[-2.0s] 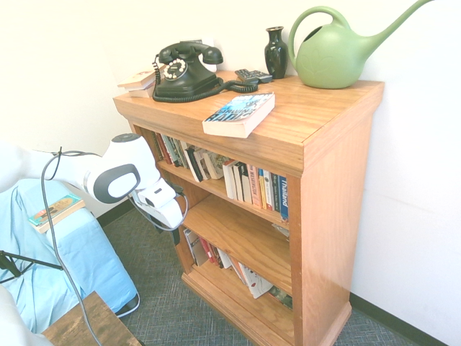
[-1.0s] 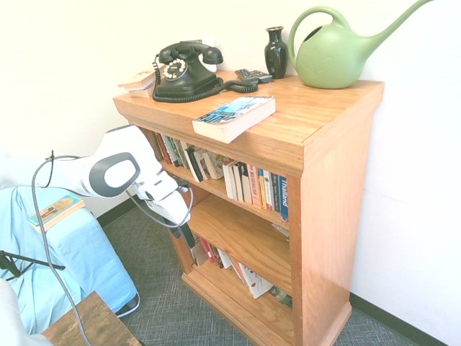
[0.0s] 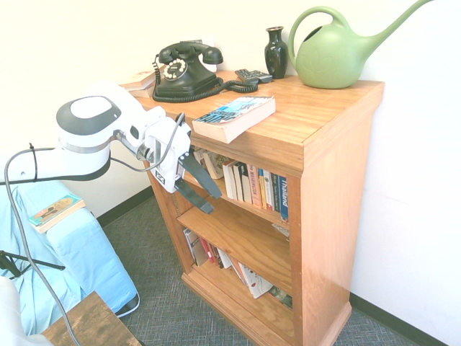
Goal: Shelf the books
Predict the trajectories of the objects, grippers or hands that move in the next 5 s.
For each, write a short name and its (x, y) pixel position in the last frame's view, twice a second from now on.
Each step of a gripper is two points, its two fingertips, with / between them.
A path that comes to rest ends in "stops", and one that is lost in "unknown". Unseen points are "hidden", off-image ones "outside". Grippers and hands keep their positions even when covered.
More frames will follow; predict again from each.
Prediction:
blue Darwin's Radio paperback book: (234, 118) (234, 118) (234, 118) (234, 118) (234, 118) (234, 118) (235, 118) (235, 117) (235, 116) (234, 115) (227, 125)
gripper: (217, 195)/(210, 208) (204, 150)/(205, 179) (204, 134)/(208, 166) (209, 112)/(216, 146) (215, 114)/(221, 147) (218, 110)/(224, 144) (229, 106)/(235, 140) (229, 106)/(235, 140) (229, 112)/(233, 137) (224, 129)/(225, 138) (222, 138)/(223, 145)

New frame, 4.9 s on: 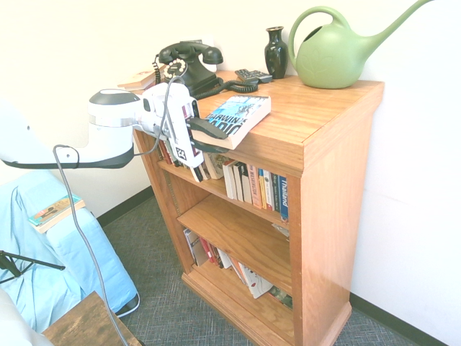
blue Darwin's Radio paperback book: (232, 121) (209, 139) (186, 156) (164, 174) (173, 176) (182, 178) (190, 178) (196, 175) (204, 176) (207, 175) (209, 172)
gripper: (223, 138)/(224, 146) (204, 137)/(206, 143) (151, 169)/(153, 172) (155, 208)/(153, 208) (172, 224)/(169, 223) (179, 218)/(176, 218) (186, 206)/(182, 206) (190, 202)/(187, 202) (200, 201)/(196, 200) (205, 195)/(201, 194) (208, 191)/(205, 190)

